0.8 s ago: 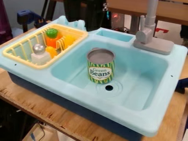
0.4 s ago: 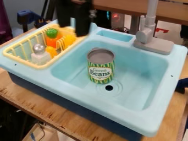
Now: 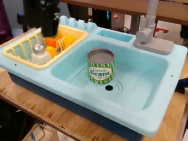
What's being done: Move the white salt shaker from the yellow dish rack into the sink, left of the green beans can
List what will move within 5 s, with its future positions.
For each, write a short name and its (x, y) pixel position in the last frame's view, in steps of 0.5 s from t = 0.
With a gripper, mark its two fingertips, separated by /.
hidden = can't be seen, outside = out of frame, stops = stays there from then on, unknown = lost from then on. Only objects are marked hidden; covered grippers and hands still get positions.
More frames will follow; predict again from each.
white salt shaker: (41, 59) (41, 59) (41, 59) (41, 59) (49, 51) (59, 42) (70, 44) (80, 60) (75, 75) (71, 80) (70, 79)
black robot gripper: (33, 27)/(49, 37) (31, 36)/(46, 45) (29, 44)/(43, 52) (33, 49)/(45, 55) (40, 39)/(53, 45) (49, 26)/(62, 31) (59, 26)/(72, 29) (73, 44)/(86, 48) (67, 62)/(79, 67) (59, 69)/(74, 74) (56, 57)/(76, 64)

